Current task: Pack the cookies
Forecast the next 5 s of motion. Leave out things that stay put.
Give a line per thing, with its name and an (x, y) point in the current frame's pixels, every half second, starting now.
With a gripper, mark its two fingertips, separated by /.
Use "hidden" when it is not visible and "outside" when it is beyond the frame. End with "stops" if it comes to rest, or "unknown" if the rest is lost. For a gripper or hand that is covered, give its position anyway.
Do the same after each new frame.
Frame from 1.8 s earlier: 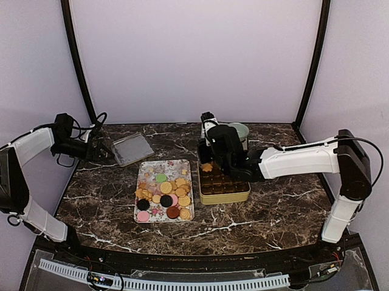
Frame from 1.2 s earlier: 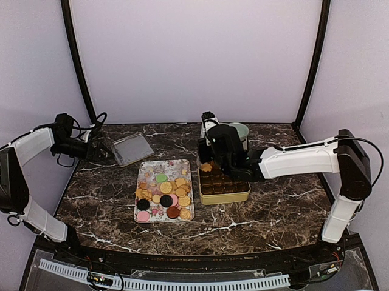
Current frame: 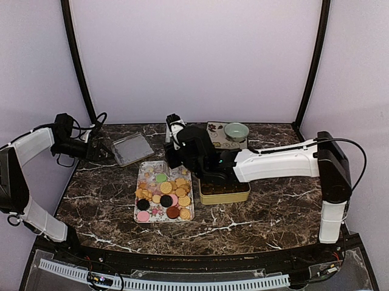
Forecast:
white-handled metal tongs: (168, 150) (171, 158) (177, 158) (177, 157) (179, 151) (191, 145) (220, 146) (216, 147) (214, 144) (214, 145) (217, 146)
tan leaf-shaped cookie: (181, 182) (181, 181) (184, 180) (183, 179) (183, 175) (194, 167) (220, 168) (217, 170) stops
robot's right gripper: (165, 143)/(176, 139) (167, 153)/(177, 149) (173, 154)/(183, 150) (173, 153)/(182, 149) (174, 144)/(182, 141) (188, 134)/(197, 131) (217, 138)/(226, 136) (214, 140)/(222, 138) (211, 138)/(222, 135) (211, 138)/(221, 135) (213, 140)/(223, 138)

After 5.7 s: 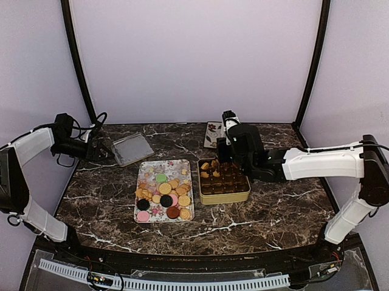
white-handled metal tongs: (222, 147) (185, 149) (179, 157) (176, 166) (179, 167) (179, 161) (180, 159) (178, 167) (177, 169) (184, 160) (204, 150)
tan leaf-shaped cookie: (181, 192) (181, 192) (181, 192) (181, 192) (181, 192) (181, 191) (181, 191) (181, 191) (180, 192) (184, 182) (202, 171)
robot's right gripper: (218, 139)/(227, 137) (181, 142)/(191, 139) (170, 160)/(180, 155) (171, 164)/(181, 159) (175, 166)/(184, 163) (175, 155)/(183, 152) (175, 157)/(183, 154) (173, 162)/(182, 158) (172, 168)/(181, 164) (175, 165)/(182, 162) (210, 134)/(217, 133)

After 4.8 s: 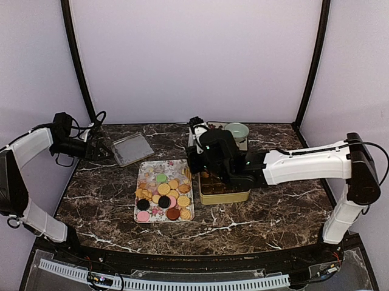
white-handled metal tongs: (190, 152) (222, 147) (227, 148) (227, 148) (216, 139) (200, 134) (161, 160) (155, 165) (154, 166) (153, 169) (153, 174)
tan leaf-shaped cookie: (188, 173) (221, 167) (226, 167) (227, 168) (227, 170) (227, 173) hidden hidden hidden hidden hidden
robot's right gripper: (187, 148)/(194, 146) (222, 138)/(228, 137) (225, 141)/(231, 139) (225, 141)/(231, 139) (225, 141)/(233, 138) (196, 126)/(205, 123) (155, 160)/(164, 155) (152, 163)/(161, 157) (149, 164)/(158, 158) (148, 167)/(157, 161) (147, 172)/(156, 165)

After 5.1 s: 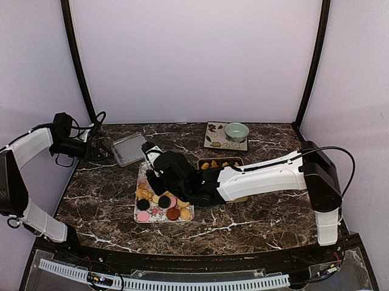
white-handled metal tongs: (153, 175) (153, 176) (154, 176) (185, 152) (207, 143) (221, 145) (235, 147) (243, 145) (248, 145) stops
round golden biscuit: (163, 191) (163, 191) (163, 192) (189, 171) (207, 163) (221, 166) (234, 169) (240, 170) stops
robot's right gripper: (147, 172)/(157, 165) (148, 172)/(158, 165) (149, 173)/(157, 167) (163, 153)/(172, 148) (231, 142)/(241, 140) (238, 143)/(248, 141) (236, 143)/(248, 141) (240, 139)/(252, 138) (244, 142)/(255, 141) stops

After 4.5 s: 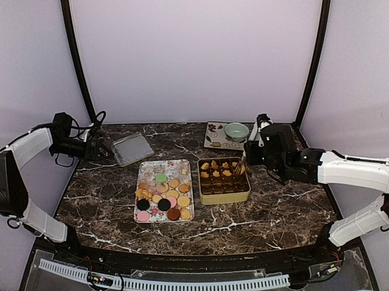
white-handled metal tongs: (249, 149) (248, 148) (246, 147) (244, 145) (243, 146) (243, 144) (243, 143) (235, 146) (237, 146) (234, 147) (232, 147)
robot's right gripper: (246, 144)/(257, 144) (244, 143)/(255, 143) (244, 142)/(253, 142) (242, 138)/(250, 138) (242, 136)/(250, 137) (241, 134)/(248, 135) (242, 135)/(247, 134) (232, 142)/(236, 138) (233, 143)/(236, 139) (229, 144)/(233, 140) (227, 144)/(231, 140)

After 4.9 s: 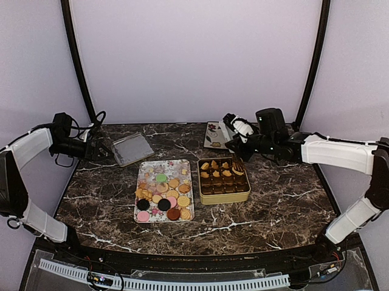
white-handled metal tongs: (232, 147) (233, 146) (233, 149) (237, 146) (245, 144) (245, 140) (244, 141) (206, 146) (167, 150) (154, 148) (152, 147)
robot's left gripper: (104, 156)/(113, 156) (104, 156)/(113, 156) (104, 156)/(113, 156) (104, 156)/(113, 156) (104, 156)/(113, 156) (104, 156)/(113, 156) (104, 156)/(113, 156) (108, 155)/(113, 155) (129, 162)/(126, 164) (131, 164)/(128, 167) (131, 165)/(129, 166)
robot's right gripper: (227, 144)/(231, 140) (230, 142)/(234, 139) (229, 145)/(233, 142) (231, 134)/(240, 127) (234, 130)/(238, 127) (235, 122)/(239, 120) (235, 126)/(239, 123) (211, 100)/(216, 98) (161, 120)/(164, 120) (155, 113)/(157, 113) (155, 113)/(157, 113)

